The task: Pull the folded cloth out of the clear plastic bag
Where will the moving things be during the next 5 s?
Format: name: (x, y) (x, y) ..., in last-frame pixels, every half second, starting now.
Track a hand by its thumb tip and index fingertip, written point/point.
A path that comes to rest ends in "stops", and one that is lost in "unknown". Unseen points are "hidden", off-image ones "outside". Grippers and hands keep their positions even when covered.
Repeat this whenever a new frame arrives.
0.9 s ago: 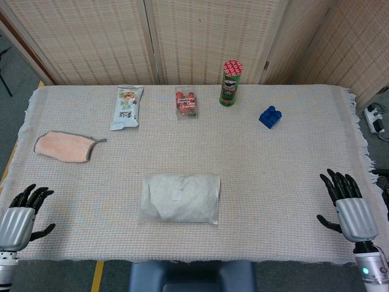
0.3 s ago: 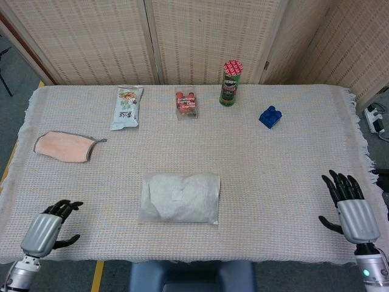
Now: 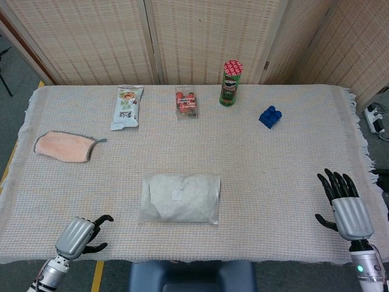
left robot hand: (107, 244)/(113, 221) (133, 234)/(134, 224) (143, 227)/(146, 217) (142, 225)/(144, 213) (143, 224)/(145, 212) (146, 223)/(148, 214) (146, 219)/(146, 214) stops
right robot hand: (315, 215)/(318, 174) (318, 213)/(321, 173) (320, 212)/(323, 171) (319, 213)/(321, 172) (318, 214)/(319, 174) (317, 216)/(318, 175) (315, 217)/(315, 176) (301, 216)/(300, 189) (270, 212)/(270, 200) (244, 206)/(245, 198) (229, 201)/(230, 193)

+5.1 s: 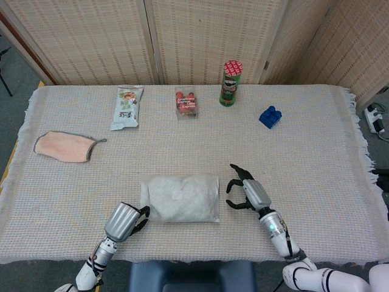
clear plastic bag: (180, 198) (181, 198) (180, 196) (179, 195) (177, 194) (174, 194) (163, 191) (144, 186) (135, 184) (139, 188) (141, 189)
folded light grey cloth: (182, 198) (183, 198) (182, 196) (181, 195) (180, 194) (184, 195) (204, 195) (237, 191) (257, 185) stops
left robot hand: (148, 219)/(147, 217) (148, 217)/(148, 214) (148, 216)/(148, 214) (147, 215)/(147, 213) (146, 214)/(146, 211) (140, 210)/(140, 207) (125, 203)/(125, 200) (106, 196)/(105, 193) (94, 201)/(94, 190) (88, 218)/(91, 186) (73, 227)/(75, 188)
right robot hand: (226, 200)/(227, 193) (221, 199)/(222, 192) (217, 200)/(216, 187) (213, 200)/(211, 187) (210, 198)/(208, 188) (219, 194)/(219, 188) (245, 188)/(246, 183) (276, 180)/(277, 175) (300, 180)/(301, 168) (313, 197)/(314, 164) (324, 210)/(327, 170)

